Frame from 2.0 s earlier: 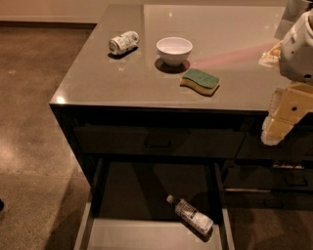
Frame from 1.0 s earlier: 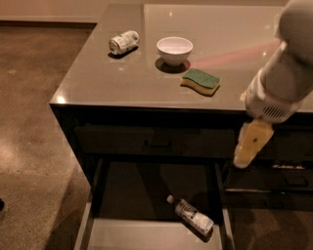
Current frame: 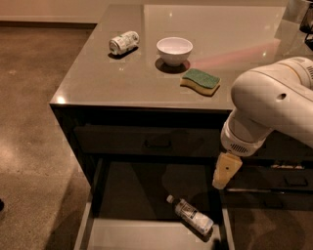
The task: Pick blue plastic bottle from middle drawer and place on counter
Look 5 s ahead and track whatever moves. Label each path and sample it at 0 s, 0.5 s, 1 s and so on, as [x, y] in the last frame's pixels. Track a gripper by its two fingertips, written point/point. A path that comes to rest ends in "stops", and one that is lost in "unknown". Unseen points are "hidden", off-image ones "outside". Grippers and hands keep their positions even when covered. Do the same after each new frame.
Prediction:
clear plastic bottle with blue label: [192, 215] [192, 215] [192, 215] [192, 215] [192, 215] [191, 214] [189, 211] [189, 198] [196, 186] [210, 168] [239, 139]
robot gripper with yellow fingers: [218, 186]/[227, 136] [196, 195]/[208, 155] [177, 206]/[189, 172] [171, 217]/[188, 188] [172, 223]/[190, 198] [173, 222]/[189, 201] [174, 211]/[183, 200] [175, 197]/[184, 185] [182, 184]/[190, 168] [197, 167]/[205, 147] [228, 140]/[237, 117]

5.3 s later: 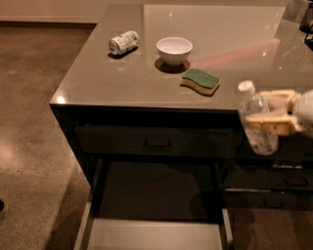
clear plastic bottle with blue label: [257, 120] [243, 86] [228, 53] [212, 31] [193, 32] [171, 45] [150, 49] [139, 57] [133, 69] [131, 80] [132, 85]
robot gripper with yellow fingers: [248, 122]/[258, 97] [230, 87]/[236, 65] [212, 52]/[214, 33] [194, 30]/[194, 12] [177, 33]/[176, 16] [157, 49]/[157, 30] [137, 55]/[139, 36] [127, 65]/[129, 46] [124, 78]/[125, 59] [125, 86]/[123, 62] [126, 80]/[117, 41]

